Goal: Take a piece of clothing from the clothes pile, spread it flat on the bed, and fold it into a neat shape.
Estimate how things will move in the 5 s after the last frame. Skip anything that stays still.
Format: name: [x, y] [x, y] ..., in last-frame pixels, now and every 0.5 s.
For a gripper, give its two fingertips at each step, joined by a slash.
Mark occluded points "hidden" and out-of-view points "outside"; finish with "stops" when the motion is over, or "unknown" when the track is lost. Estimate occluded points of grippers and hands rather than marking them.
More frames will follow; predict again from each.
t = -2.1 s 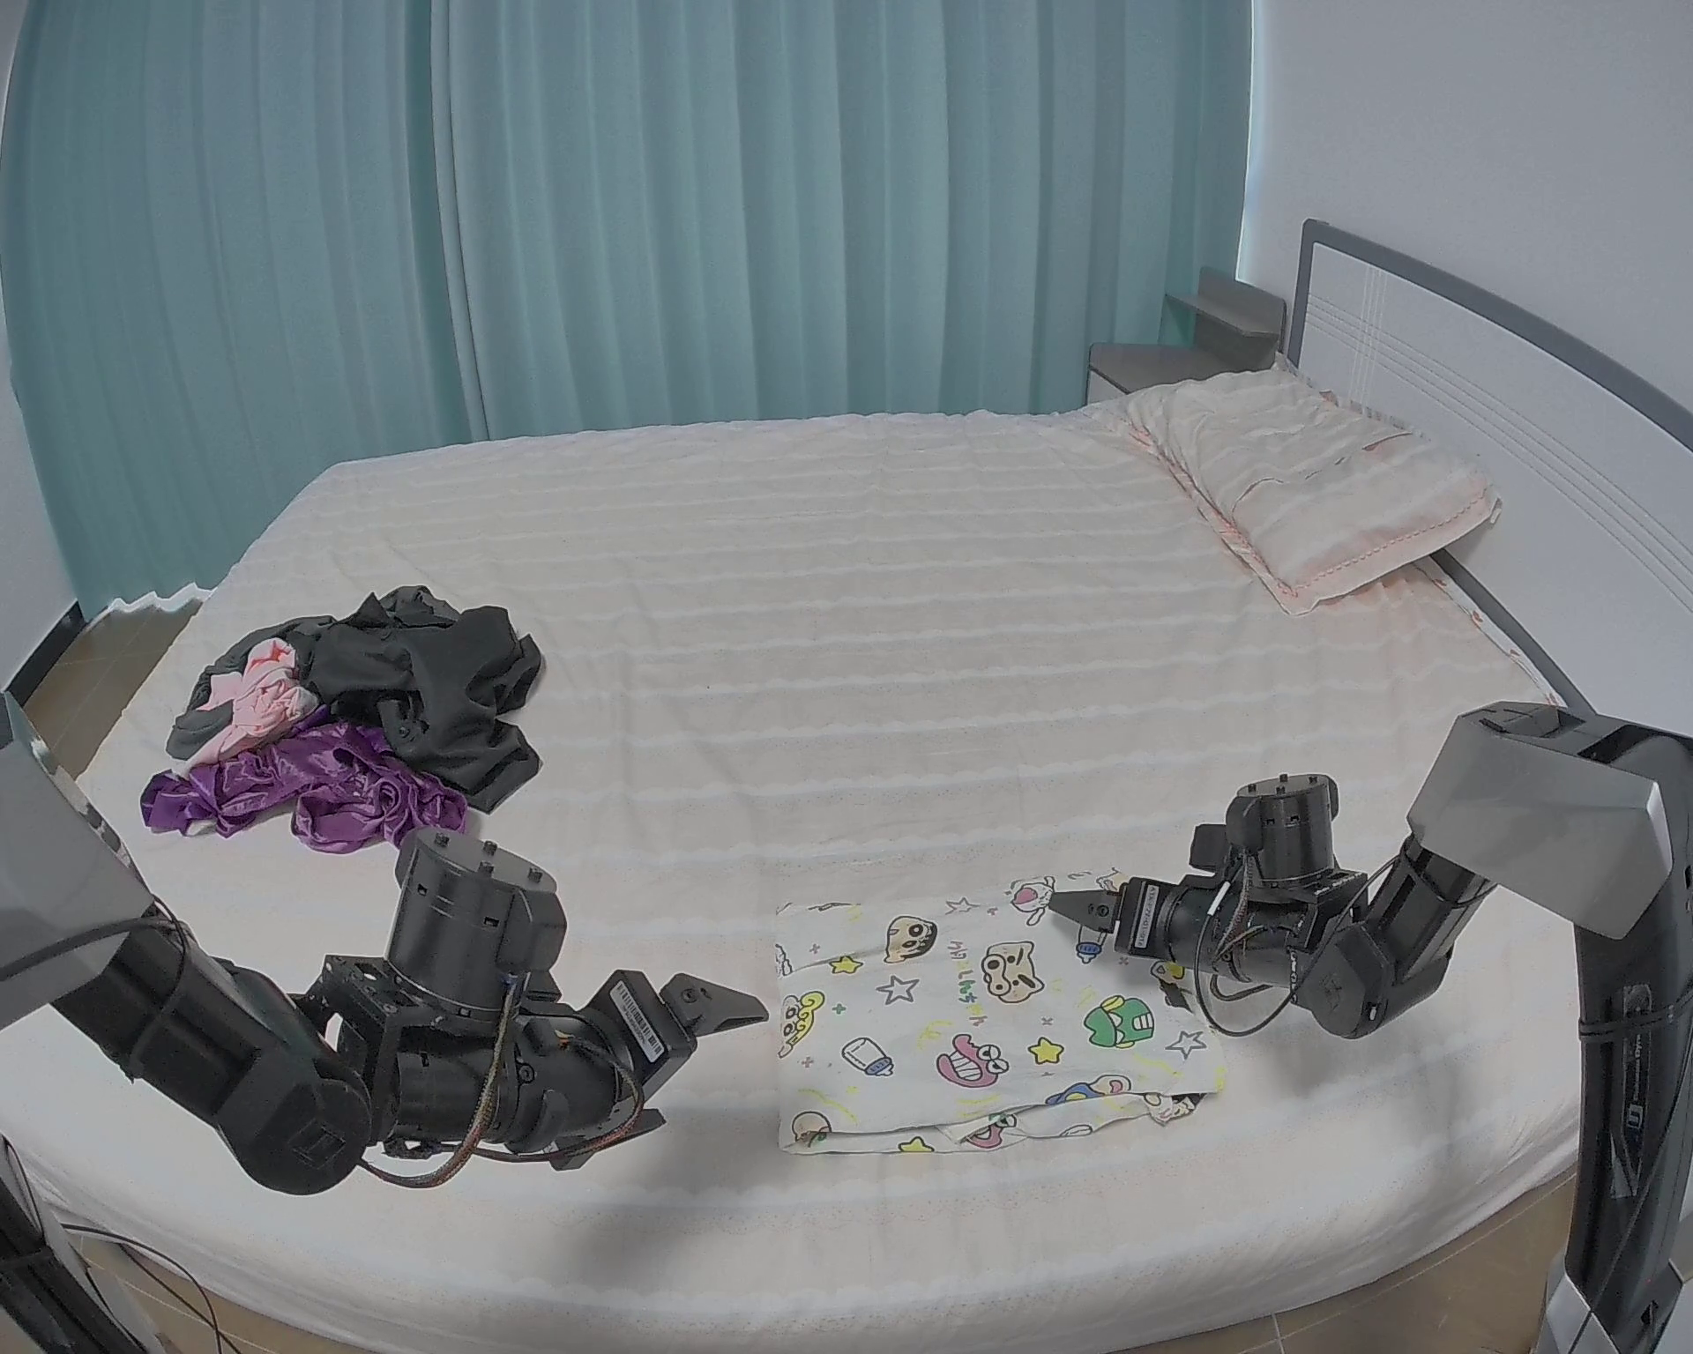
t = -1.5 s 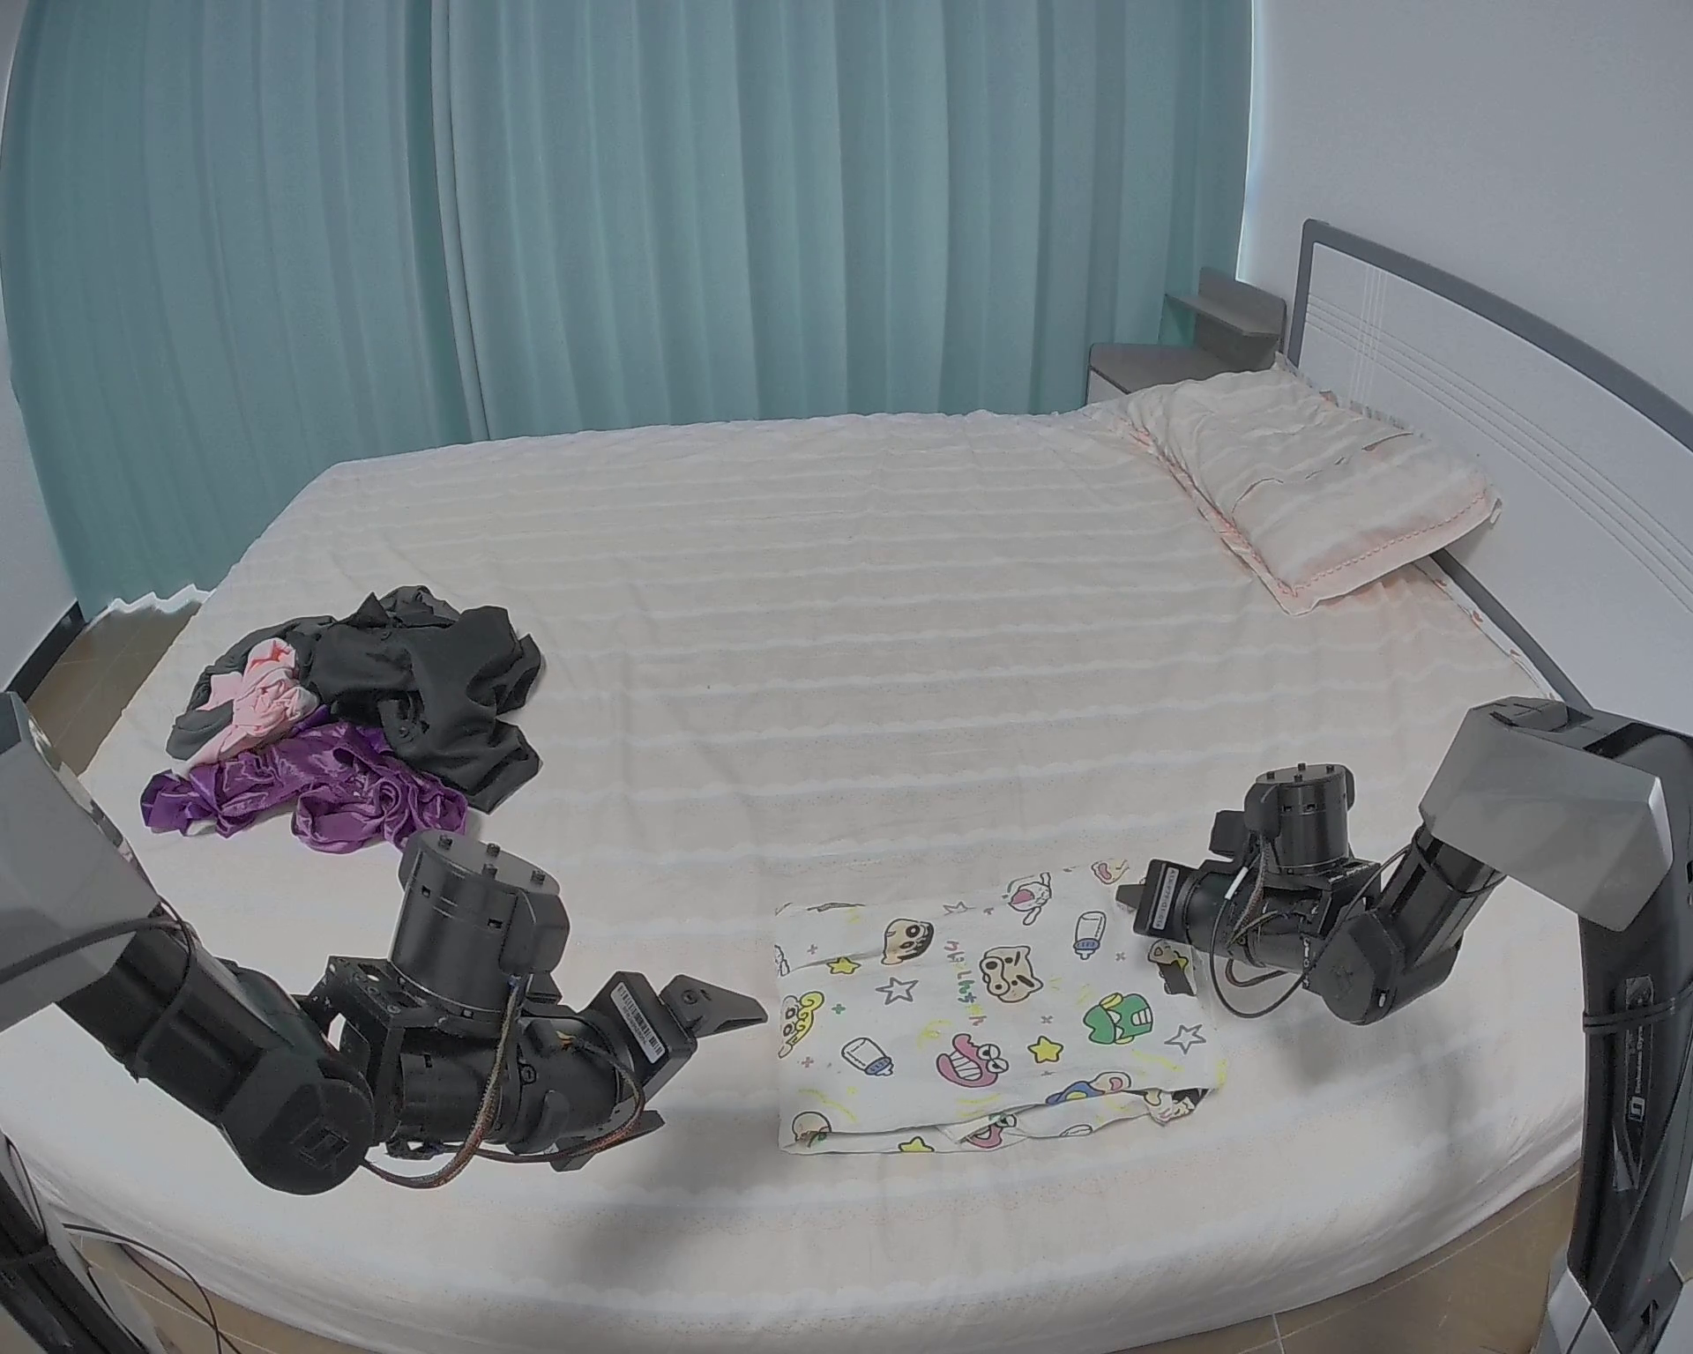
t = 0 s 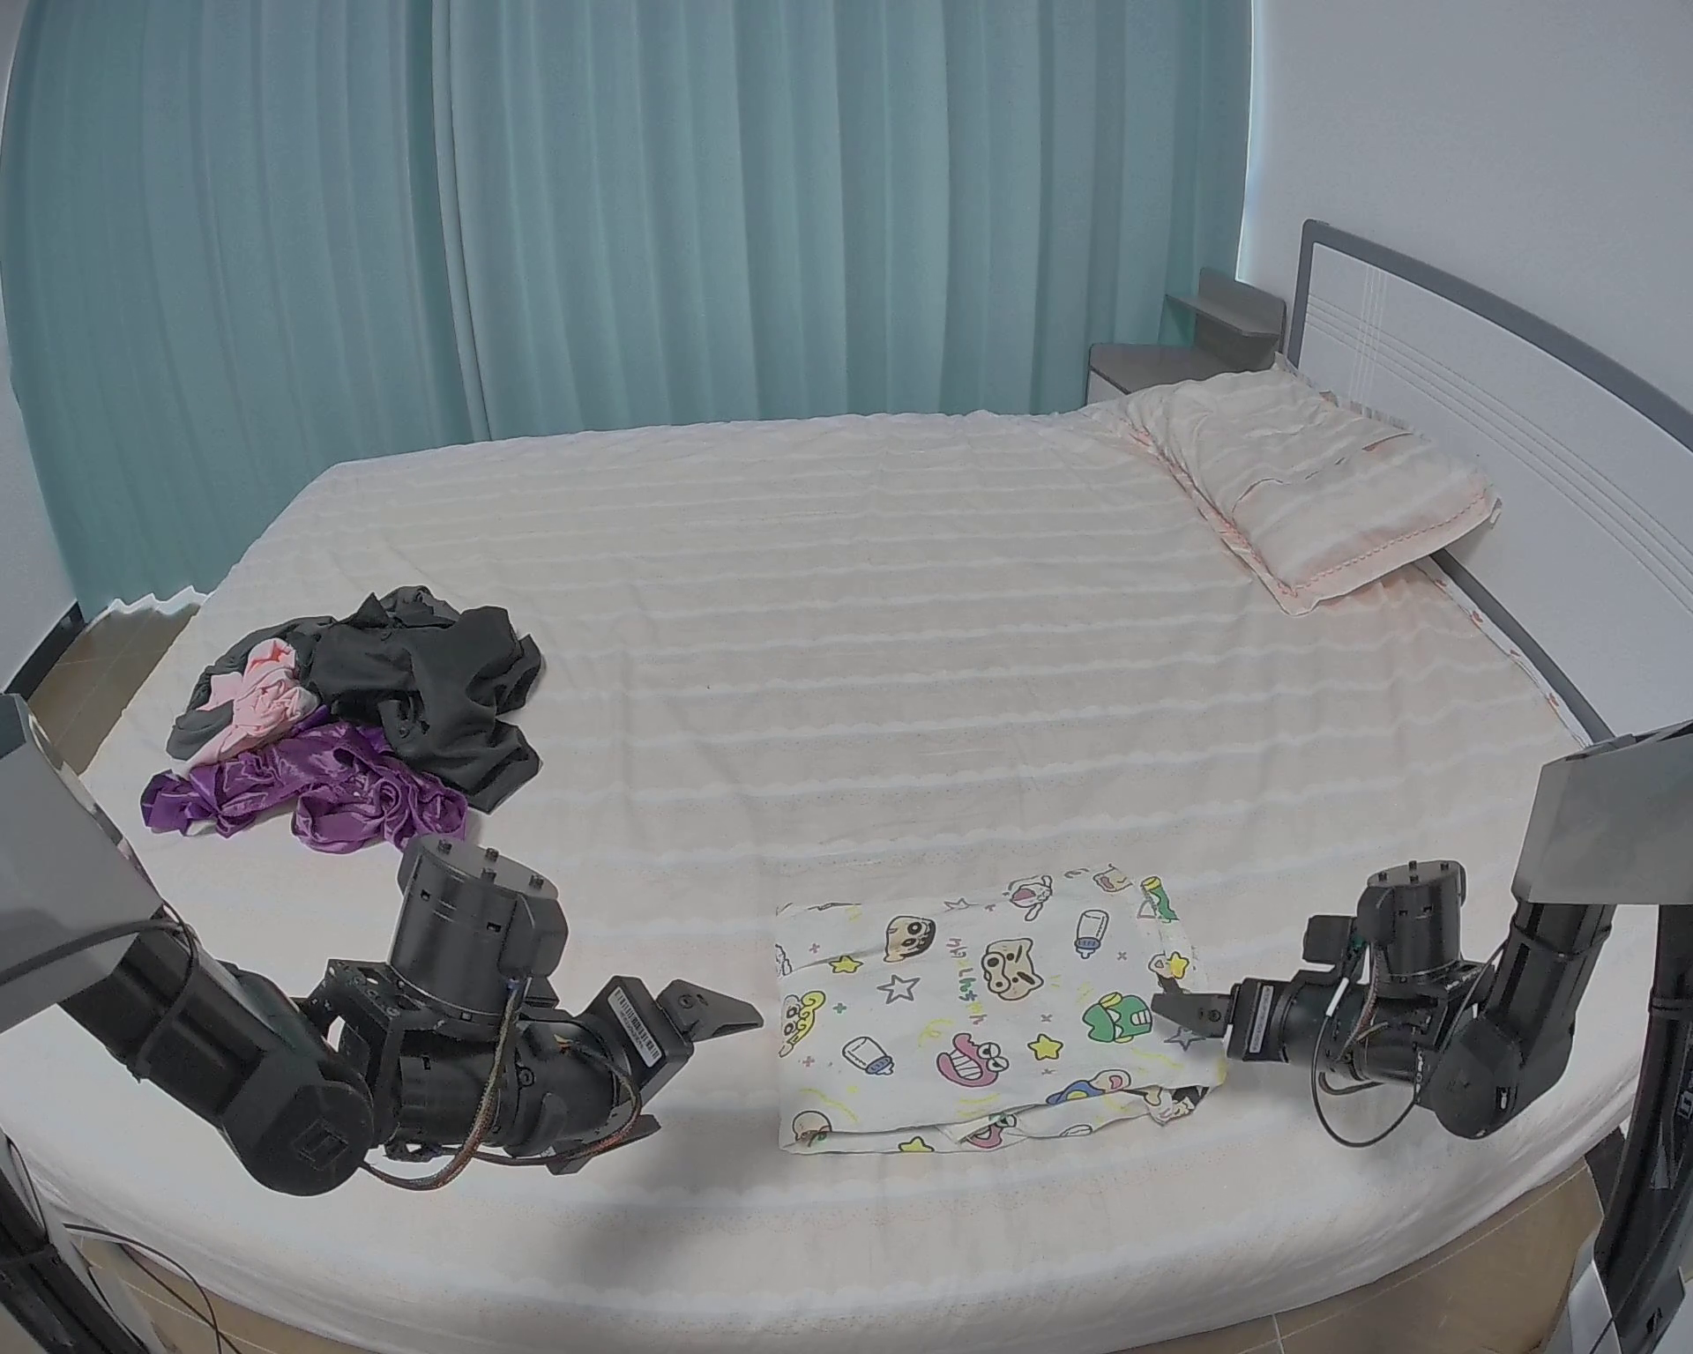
white cartoon-print garment: [989, 1010] [992, 1014] [994, 1017] [996, 1018] [997, 1018] [991, 1017] [987, 1015] [977, 1013] [965, 1019] [955, 1029] [945, 1040]
robot's left gripper: [655, 1120]/[753, 1023] [655, 1119]/[753, 1021] [656, 1119]/[755, 1022] [669, 1065]/[783, 988] [748, 1029]/[864, 993] [790, 1036]/[899, 1010] [827, 1027]/[839, 1024] [812, 1009]/[824, 1005] [793, 1023]/[805, 1019] [777, 1039]/[790, 1034] [768, 1044]/[780, 1040]
robot's right gripper: [1158, 1000]/[1246, 1006] [1163, 1071]/[1182, 1070] [1208, 1102]/[1212, 1101] [1164, 1045]/[1251, 1044] [1121, 989]/[1208, 997] [1085, 1015]/[1172, 1020] [1124, 1011]/[1130, 1011] [1125, 1004]/[1131, 1005] [1119, 1002]/[1125, 1002] [1099, 1011]/[1105, 1011] [1096, 1016]/[1103, 1016]

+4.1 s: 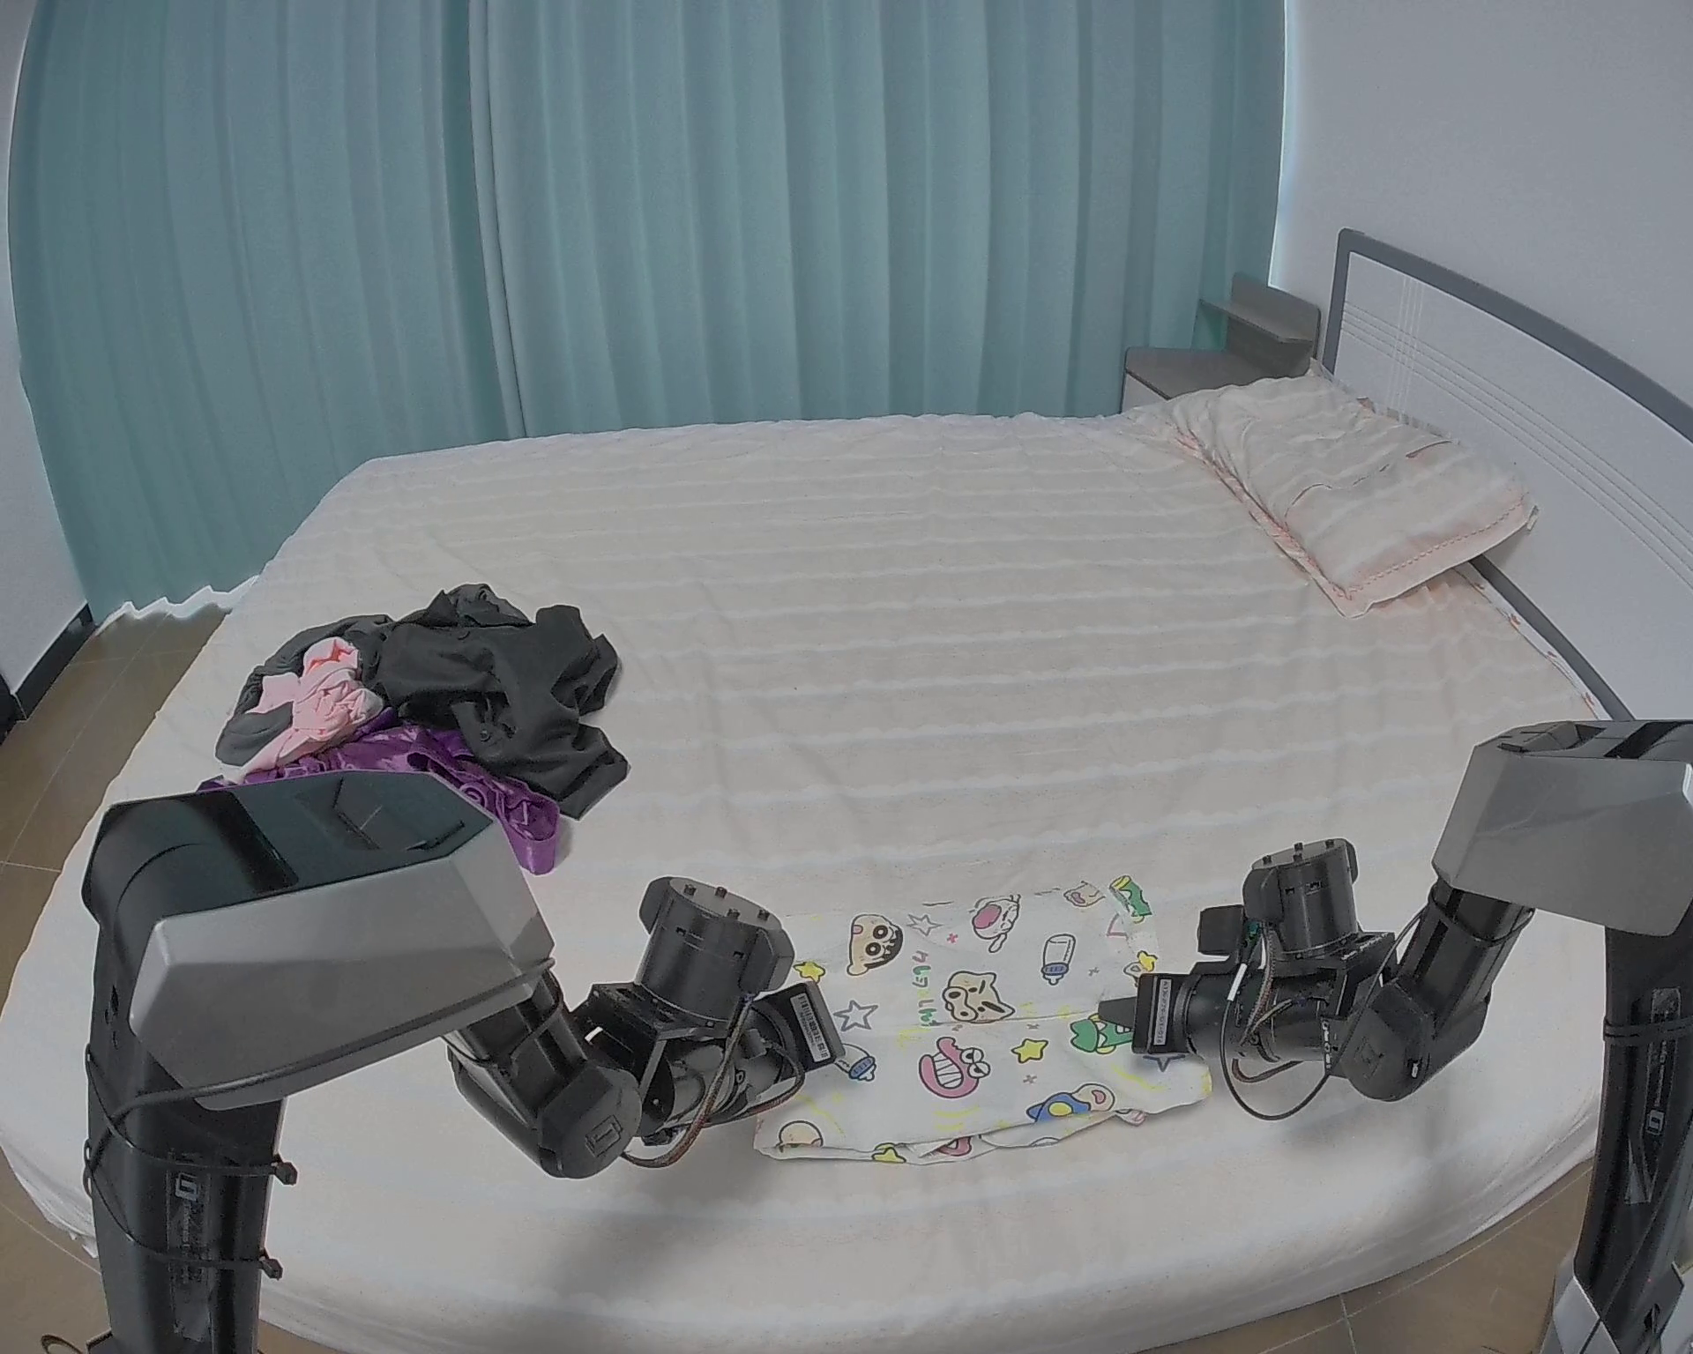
white cartoon-print garment: [963, 1021] [953, 1031] [944, 1042] [934, 1050] [937, 1063] stops
robot's left gripper: [789, 1027]/[801, 1022] [775, 1040]/[787, 1035] [764, 1049]/[776, 1044] [747, 1058]/[770, 1049] [671, 1074]/[772, 1008] [625, 1035]/[702, 944] stops
robot's right gripper: [1115, 1004]/[1121, 1004] [1096, 1013]/[1102, 1013] [1098, 1018]/[1104, 1018] [1105, 1027]/[1117, 1027] [1100, 1056]/[1190, 1053] [1134, 1116]/[1152, 1113] [1164, 1143]/[1175, 1139] [1112, 1033]/[1202, 1015] [1030, 930]/[1123, 933] [1008, 938]/[1101, 943] [1014, 941]/[1067, 946]

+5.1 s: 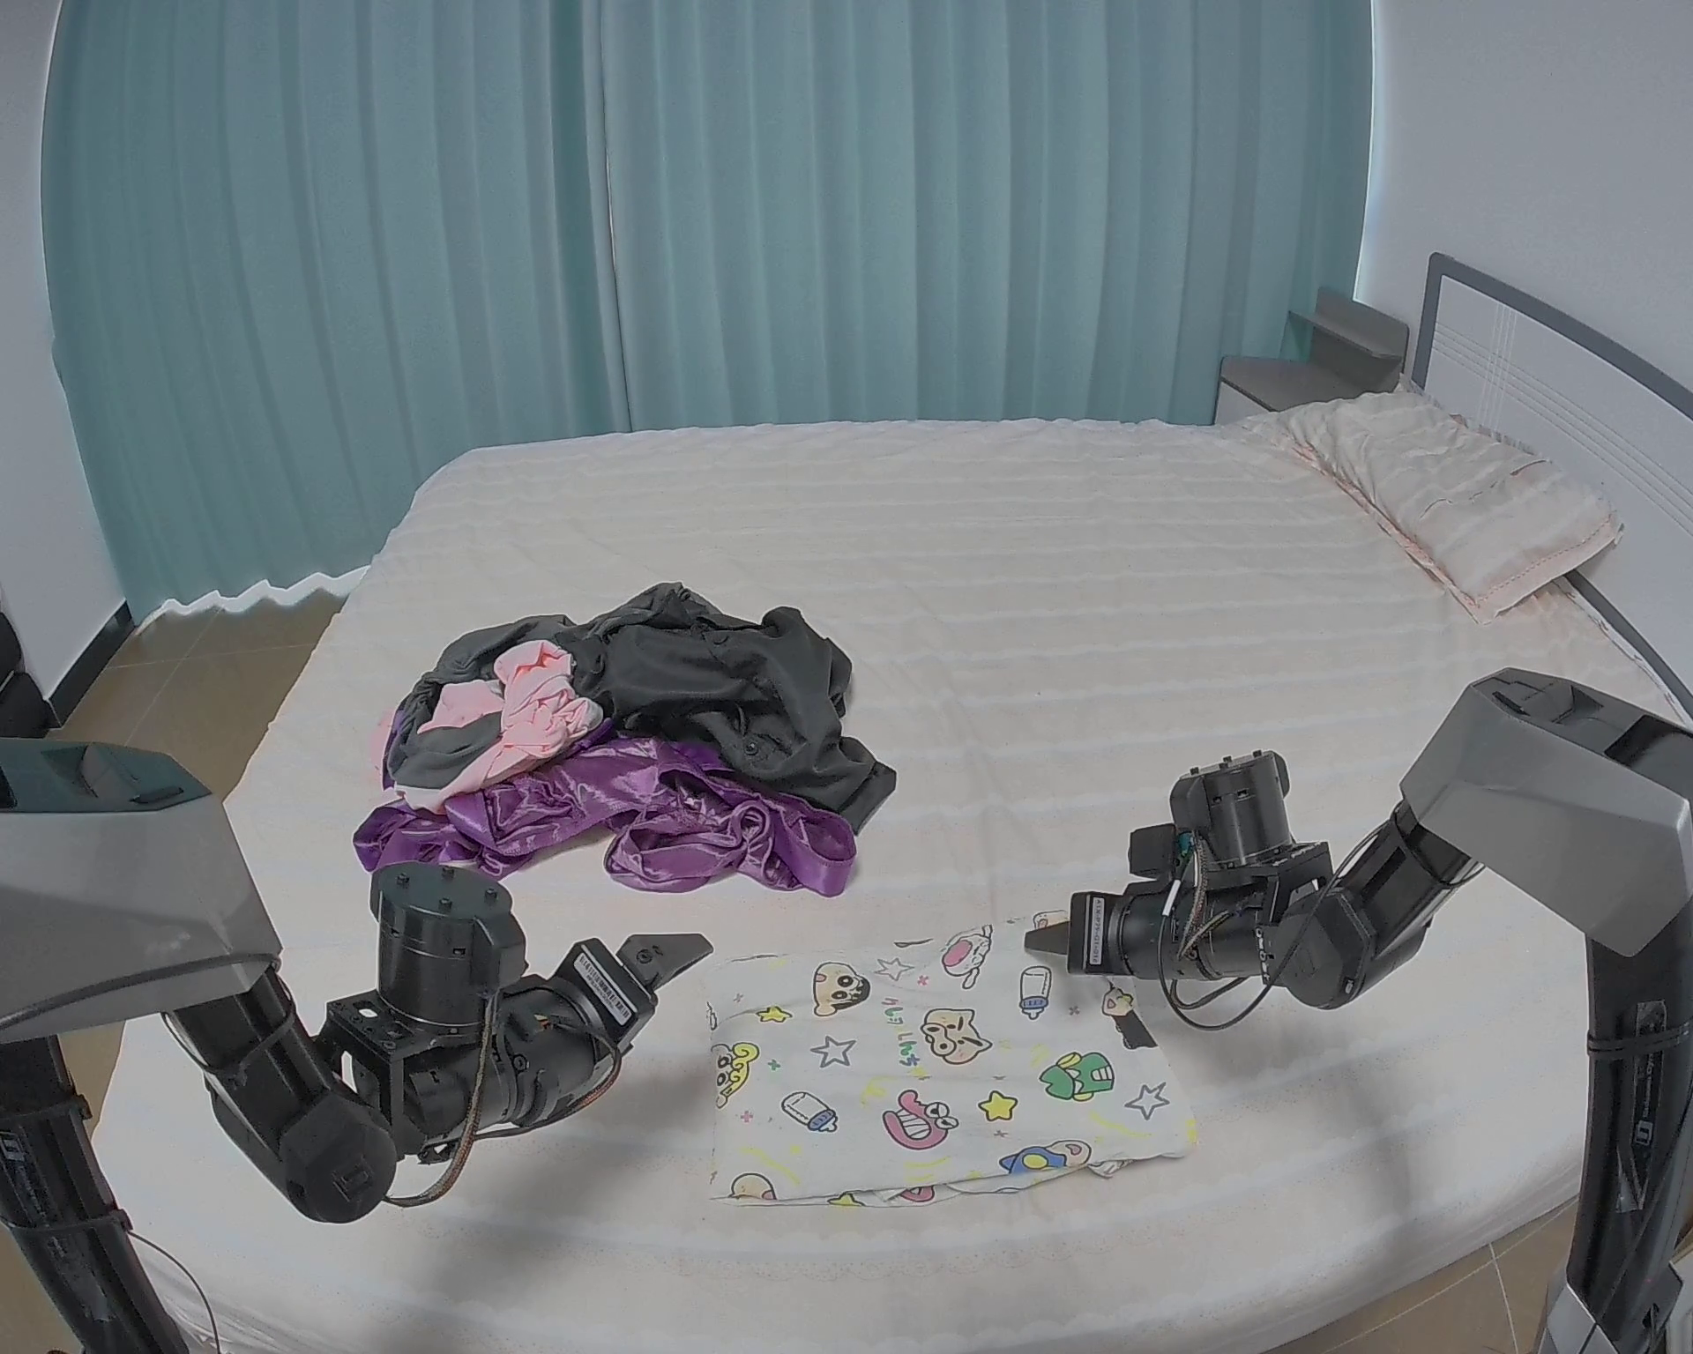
robot's left gripper: [626, 1041]/[703, 950] [625, 1042]/[702, 951] [633, 1033]/[712, 942] [697, 977]/[781, 886] [746, 988]/[846, 927] [727, 933]/[825, 863] [571, 783]/[676, 684] [252, 768]/[351, 666] outside/[6, 803] outside [7, 1091]/[111, 1121]
robot's right gripper: [1030, 939]/[1050, 941] [1065, 914]/[1068, 915] [1082, 919]/[1086, 920] [1061, 889]/[1149, 920] [1116, 890]/[1203, 926] [1184, 881]/[1269, 920] [1339, 846]/[1410, 878] [1526, 1033]/[1571, 1006] [1557, 1197]/[1629, 1117] [1582, 1170]/[1676, 1097] [1555, 1201]/[1647, 1106]

